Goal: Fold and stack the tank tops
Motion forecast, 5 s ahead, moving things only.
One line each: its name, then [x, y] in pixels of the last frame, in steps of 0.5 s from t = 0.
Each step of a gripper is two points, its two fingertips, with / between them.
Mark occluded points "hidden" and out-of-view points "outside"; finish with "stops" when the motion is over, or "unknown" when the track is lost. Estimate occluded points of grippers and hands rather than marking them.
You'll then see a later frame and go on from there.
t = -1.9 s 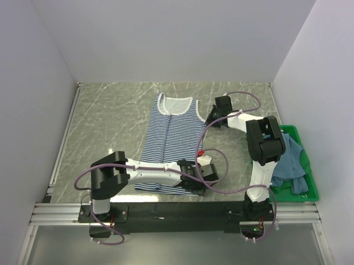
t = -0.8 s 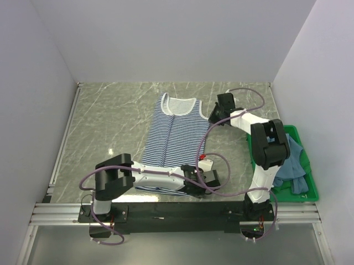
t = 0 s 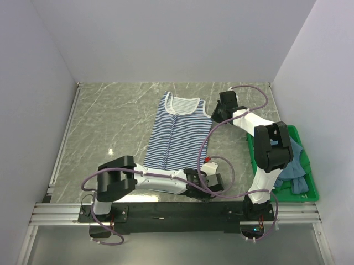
robot's left gripper: [199, 195]/[206, 197] [200, 193]/[201, 194] [202, 193]/[202, 193] [191, 187]/[191, 187] [176, 186]/[176, 186] [171, 189]/[171, 189] [163, 184]/[172, 183] [147, 173]/[156, 169] [147, 187]/[155, 184] [149, 188]/[155, 185] [152, 187]/[152, 187]
robot's right gripper: [213, 119]/[213, 119] [213, 119]/[213, 119] [215, 120]/[215, 120] [213, 112]/[213, 112] [190, 110]/[190, 110] [184, 113]/[184, 113] [178, 109]/[184, 110] [189, 141]/[195, 143] [188, 183]/[194, 185] [186, 192]/[192, 193] [189, 194]/[189, 194]

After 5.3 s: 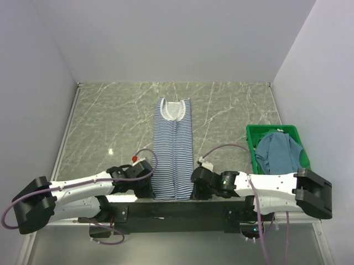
blue and white striped tank top: [173, 151] [171, 148] [171, 137] [171, 132] stops
robot's left gripper: [154, 195]/[154, 195] [157, 183]/[157, 183] [154, 151]/[154, 151] [149, 131]/[158, 126] [156, 123]/[159, 121] [157, 131]/[158, 131] [151, 136]/[158, 131] [146, 160]/[153, 155] [150, 160]/[154, 156] stops
robot's right gripper: [191, 198]/[191, 198] [188, 186]/[188, 186] [192, 156]/[192, 156] [183, 125]/[191, 127] [180, 127]/[188, 128] [183, 149]/[190, 149] [183, 152]/[190, 153] [185, 148]/[194, 149] [186, 159]/[194, 161] [187, 159]/[192, 162] [189, 159]/[194, 161]

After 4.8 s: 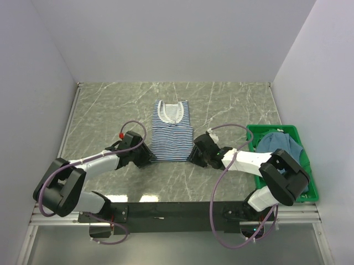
blue and white striped tank top: [171, 132] [173, 132] [172, 137] [173, 157] [172, 151] [170, 138] [170, 127] [175, 144] [173, 150] [172, 147] [173, 145]
robot's left gripper: [150, 163]/[156, 158] [154, 161]/[156, 159] [157, 165]/[157, 165] [156, 191]/[156, 191] [154, 160]/[154, 160] [149, 128]/[149, 128] [154, 113]/[154, 113] [159, 137]/[159, 137] [154, 140]/[154, 140] [154, 135]/[154, 135] [157, 130]/[157, 130]
robot's right gripper: [188, 159]/[193, 161] [190, 159]/[194, 161] [191, 163]/[191, 163] [192, 190]/[192, 190] [195, 160]/[195, 160] [186, 123]/[186, 123] [188, 115]/[188, 115] [189, 131]/[189, 131] [191, 142]/[191, 142] [193, 137]/[193, 137] [195, 136]/[195, 136]

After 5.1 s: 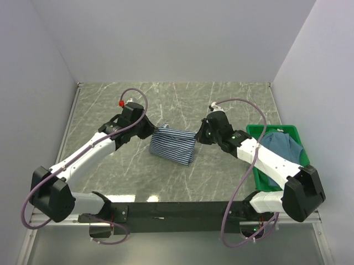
blue and white striped tank top: [173, 145] [174, 141] [175, 137] [176, 134] [175, 134] [174, 134] [174, 134] [174, 134] [174, 134] [175, 134] [171, 128]
robot's left gripper: [157, 129]/[157, 129] [155, 134]/[155, 134] [162, 121]/[162, 121] [156, 113]/[162, 107] [162, 111]/[166, 109] [167, 116]/[172, 114] [149, 117]/[159, 111] [148, 135]/[159, 129] [152, 133]/[162, 130] [161, 131]/[167, 129] [159, 127]/[159, 127]
robot's right gripper: [196, 137]/[196, 137] [196, 138]/[196, 138] [199, 133]/[199, 133] [198, 121]/[206, 124] [181, 137]/[187, 138] [183, 146]/[188, 147] [185, 147]/[190, 147] [189, 138]/[196, 139] [192, 138]/[199, 139] stops

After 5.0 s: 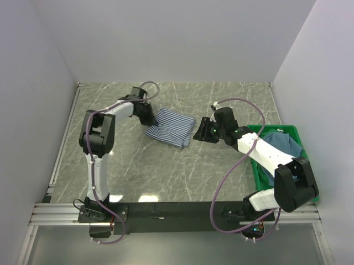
blue and white striped tank top: [171, 128] [125, 108] [103, 105] [96, 100] [91, 95] stops
plain blue tank top: [283, 160] [283, 160] [283, 160] [283, 160] [283, 160] [283, 160] [283, 160] [282, 160] [280, 161] [279, 159] [264, 139]
robot's left gripper: [157, 126]/[157, 126] [107, 115]/[107, 115] [97, 117]/[97, 117] [88, 113]/[88, 113] [87, 102]/[85, 101] [87, 108]/[82, 96] [124, 101]/[129, 89] [172, 141]/[184, 140] [169, 155]/[181, 156] [168, 155]/[180, 157] [163, 148]/[175, 149]
robot's right gripper: [194, 137]/[200, 139] [194, 137]/[201, 138] [194, 137]/[201, 138] [193, 139]/[200, 140] [193, 139]/[199, 140] [193, 138]/[199, 139] [202, 134]/[209, 135] [256, 134]/[265, 143] [268, 143]/[275, 153] [275, 146]/[275, 146] [278, 105]/[278, 105]

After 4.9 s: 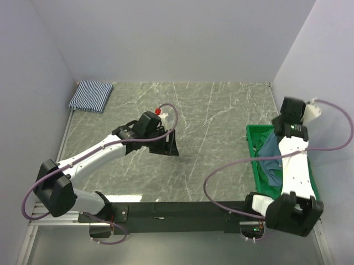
plain blue tank top: [278, 157] [213, 83] [164, 125] [160, 128] [160, 128] [160, 129] [158, 134] [161, 150] stops
robot's left gripper: [166, 152]/[178, 154] [137, 129]/[148, 124] [132, 141]/[143, 135] [132, 145]/[140, 138] [134, 139]/[141, 132] [135, 138]/[138, 136] [132, 142]/[132, 142] [132, 158]/[132, 158] [133, 159]/[133, 159] [133, 159]/[133, 159] [130, 142]/[130, 142]
robot's right gripper: [281, 123]/[281, 123] [226, 54]/[226, 54] [211, 126]/[218, 130] [170, 145]/[177, 145] [163, 142]/[170, 143] [168, 148]/[168, 148] [197, 143]/[197, 143] [210, 168]/[216, 170] [193, 173]/[199, 173] [199, 180]/[200, 180] [200, 150]/[200, 150]

